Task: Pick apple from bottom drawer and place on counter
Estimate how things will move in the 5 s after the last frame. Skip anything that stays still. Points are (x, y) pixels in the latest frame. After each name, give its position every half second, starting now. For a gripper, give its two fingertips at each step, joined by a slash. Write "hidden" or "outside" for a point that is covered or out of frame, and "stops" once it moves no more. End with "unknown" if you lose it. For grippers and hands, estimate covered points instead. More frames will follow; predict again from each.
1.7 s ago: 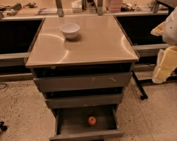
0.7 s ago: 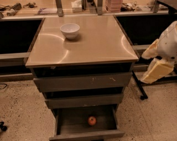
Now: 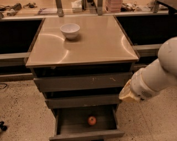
robot gripper with yellow fingers: (121, 99)/(119, 97) (119, 107)/(117, 105) (117, 115)/(115, 112) (115, 119)/(113, 117) (113, 118)/(112, 116) (111, 116)/(110, 114) (108, 118)/(107, 116) (103, 122)/(102, 119) (101, 123)/(100, 120) (100, 125)/(100, 122) (99, 127)/(100, 121)

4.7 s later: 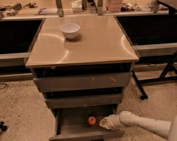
robot gripper with yellow fingers: (100, 126)/(100, 122) (99, 127)/(100, 120) (97, 129)/(99, 117) (96, 129)/(99, 115) (94, 128)/(96, 114) (92, 127)/(94, 114) (90, 127)/(92, 115) (89, 127)/(91, 115) (90, 128)/(92, 116) (90, 128)/(92, 115) (90, 125)/(92, 112)

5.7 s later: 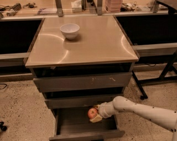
red apple: (93, 113) (93, 113) (92, 110) (88, 104) (89, 102) (87, 96) (82, 90) (82, 85) (83, 72) (84, 62) (84, 58)
robot gripper with yellow fingers: (90, 121)/(92, 108) (90, 120)/(92, 107) (89, 118)/(90, 103) (85, 113)/(86, 97) (86, 111)/(87, 94) (83, 105)/(84, 88) (78, 100)/(79, 82) (78, 95)/(80, 77) (78, 82)/(81, 63) (78, 72)/(82, 53) (78, 69)/(83, 49)

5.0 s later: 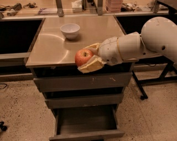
red apple: (84, 58) (95, 51) (106, 43) (114, 40) (119, 39) (117, 39) (115, 39) (106, 40) (100, 42) (99, 45) (98, 46)
robot gripper with yellow fingers: (78, 69)/(83, 49) (88, 60)/(94, 43) (98, 51)/(106, 36) (106, 47)/(114, 34) (110, 44)/(117, 34) (109, 44)/(116, 34) (107, 44)/(113, 34) (99, 45)/(104, 35) (93, 47)/(98, 37) (93, 50)/(97, 40) (93, 51)/(96, 42)

